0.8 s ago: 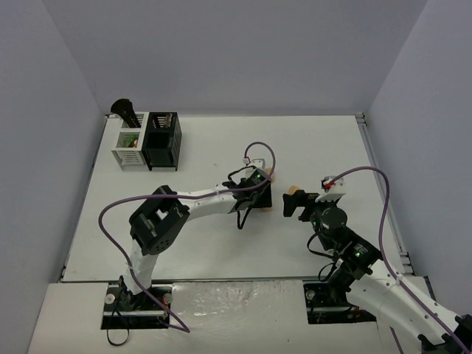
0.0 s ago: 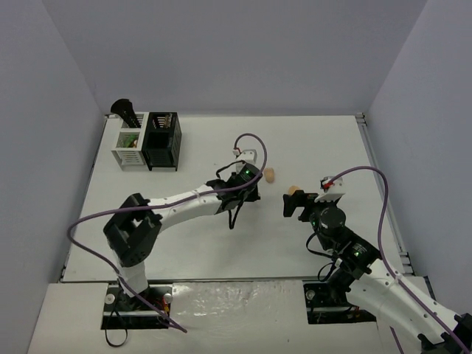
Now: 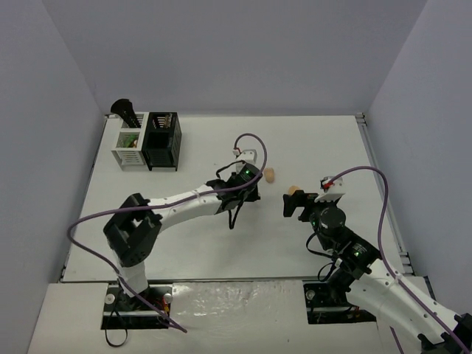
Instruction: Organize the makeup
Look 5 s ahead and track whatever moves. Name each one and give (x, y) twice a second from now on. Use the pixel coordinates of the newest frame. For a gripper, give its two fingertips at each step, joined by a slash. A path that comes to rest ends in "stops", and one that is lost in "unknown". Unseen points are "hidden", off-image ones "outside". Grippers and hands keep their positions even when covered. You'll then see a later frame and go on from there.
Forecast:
orange makeup sponge: (294, 191) (294, 191) (294, 191) hidden (294, 191) hidden (257, 184) (245, 193) (242, 195) (243, 194) (214, 174)
robot's left gripper: (252, 190)/(254, 190) (163, 132)/(165, 132) (148, 135)/(152, 134) (143, 137)/(158, 132) (153, 158)/(179, 151) (156, 178)/(181, 172) (188, 186)/(212, 184) (220, 184)/(240, 184) (232, 190)/(246, 190) (243, 188)/(245, 188) (219, 175)/(221, 175)
robot's right gripper: (284, 195)/(311, 195) (281, 198)/(309, 197) (281, 198)/(308, 197) (280, 196)/(308, 198) (290, 191)/(313, 196) (292, 192)/(299, 194) (263, 185)/(266, 184) (242, 195)/(244, 192) (239, 196)/(241, 193) (236, 200)/(246, 184) (234, 202)/(252, 179)

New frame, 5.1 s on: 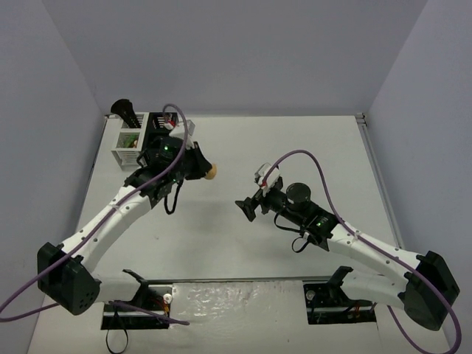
orange makeup sponge: (209, 171) (180, 157) (157, 145) (157, 146) (157, 146) (157, 146) (157, 146) (157, 146) (157, 146) hidden (157, 146)
peach gourd-shaped makeup sponge: hidden hidden hidden hidden hidden (251, 177) (217, 190) (215, 189) (209, 179) hidden (164, 147)
robot's left gripper: (207, 165)/(209, 165) (159, 125)/(161, 125) (145, 136)/(164, 131) (137, 125)/(163, 116) (140, 184)/(168, 178) (176, 181)/(200, 177) (197, 184)/(219, 181) (213, 186)/(215, 186) (202, 168)/(204, 167) (159, 125)/(161, 125) (146, 135)/(164, 129)
robot's right gripper: (236, 201)/(255, 179) (243, 199)/(265, 181) (249, 196)/(274, 182) (262, 178)/(284, 175) (267, 177)/(277, 176) (244, 182)/(246, 181) (214, 194)/(215, 192) (212, 194)/(215, 191) (214, 201)/(234, 181) (241, 194)/(266, 178) (246, 196)/(271, 181)

